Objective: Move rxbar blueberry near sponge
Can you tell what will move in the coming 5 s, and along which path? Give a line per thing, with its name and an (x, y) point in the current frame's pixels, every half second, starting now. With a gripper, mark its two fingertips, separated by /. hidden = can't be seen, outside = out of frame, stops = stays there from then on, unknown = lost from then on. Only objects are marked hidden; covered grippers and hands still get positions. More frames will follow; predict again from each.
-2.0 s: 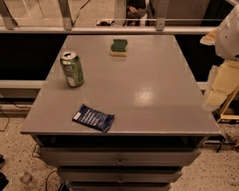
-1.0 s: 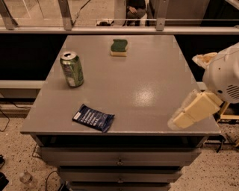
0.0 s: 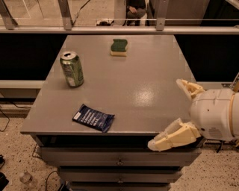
white robot gripper with yellow fingers: (149, 145)/(178, 81) (142, 145)/(171, 80) (136, 144)/(165, 79) (119, 146)/(150, 81) (102, 147)/(135, 82) (95, 144)/(128, 85) (88, 144)/(120, 87) (83, 144)/(114, 90) (81, 144)/(111, 93) (82, 139)/(107, 96) (83, 134)/(99, 104)

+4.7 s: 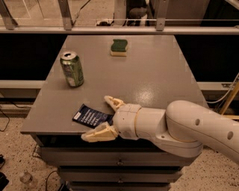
blue rxbar blueberry wrapper: (93, 118) (91, 119) (88, 121) (88, 121) (87, 118) (86, 109) (90, 93) (105, 69) (119, 50) (128, 45) (134, 41)
white robot gripper with yellow fingers: (83, 137)/(105, 98) (83, 133)/(96, 107) (82, 131)/(91, 112) (82, 130)/(90, 113) (81, 128)/(89, 110) (81, 117)/(88, 99) (87, 99)/(94, 82) (102, 74)/(110, 60) (116, 54)/(125, 43) (124, 48)/(134, 37) (130, 43)/(140, 35)

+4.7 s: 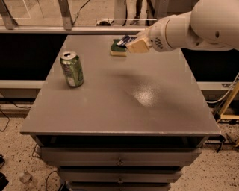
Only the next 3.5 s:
blue rxbar blueberry wrapper: (130, 43) (136, 40) (142, 40) (146, 43) (147, 47) (145, 50) stops
white robot gripper with yellow fingers: (127, 46)/(137, 35) (132, 42)/(141, 34) (140, 41)/(148, 35) (144, 44)/(152, 39) (145, 48)/(152, 43) (143, 51)/(151, 45) stops

